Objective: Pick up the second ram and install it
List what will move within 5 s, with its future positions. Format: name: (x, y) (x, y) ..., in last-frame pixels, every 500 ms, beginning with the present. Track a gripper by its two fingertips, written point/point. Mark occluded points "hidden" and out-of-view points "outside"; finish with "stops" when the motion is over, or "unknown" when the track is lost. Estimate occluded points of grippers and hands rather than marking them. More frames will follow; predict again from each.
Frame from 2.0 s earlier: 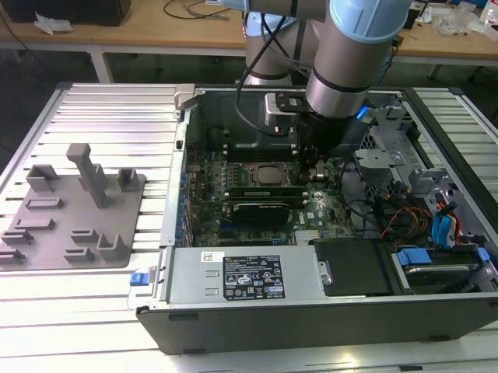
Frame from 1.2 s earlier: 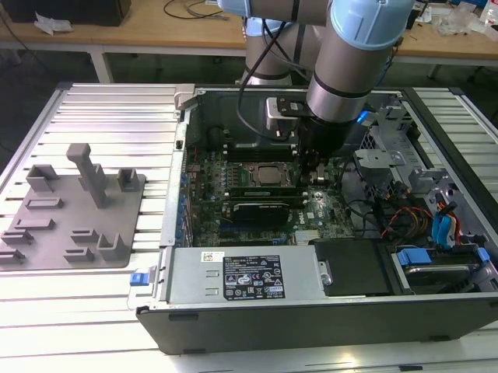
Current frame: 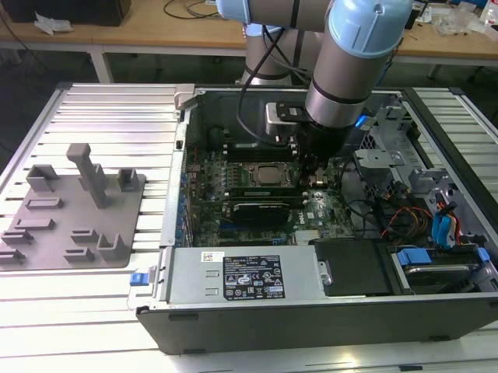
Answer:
gripper: (293, 200)/(293, 200) (293, 201)/(293, 201) (293, 201)/(293, 201) (293, 202)/(293, 202) (294, 198)/(294, 198) (294, 197)/(294, 197) (294, 197)/(294, 197) (289, 197)/(289, 197) (279, 197)/(279, 197) (269, 197)/(269, 197) (260, 197)/(260, 197)

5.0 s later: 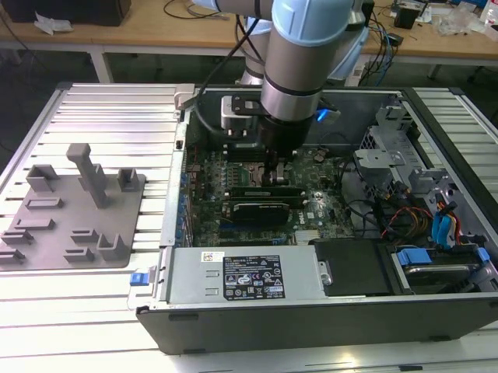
gripper: (260, 197)/(260, 197) (254, 197)/(254, 197) (250, 197)/(250, 197) (249, 199)/(249, 199) (248, 200)/(248, 200) (247, 201)/(247, 201) (247, 201)/(247, 201) (247, 202)/(247, 202) (247, 202)/(247, 202) (248, 197)/(248, 197) (248, 193)/(248, 193)

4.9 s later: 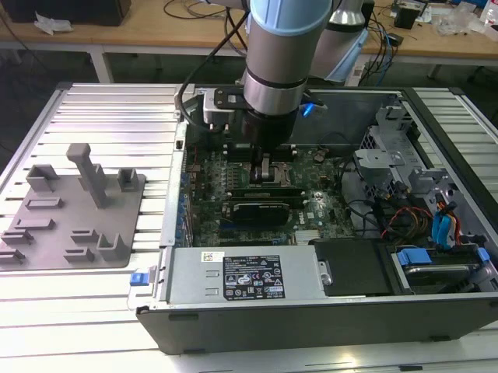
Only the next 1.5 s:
gripper: (248, 194)/(248, 194) (249, 193)/(249, 193) (255, 193)/(255, 193) (265, 193)/(265, 193)

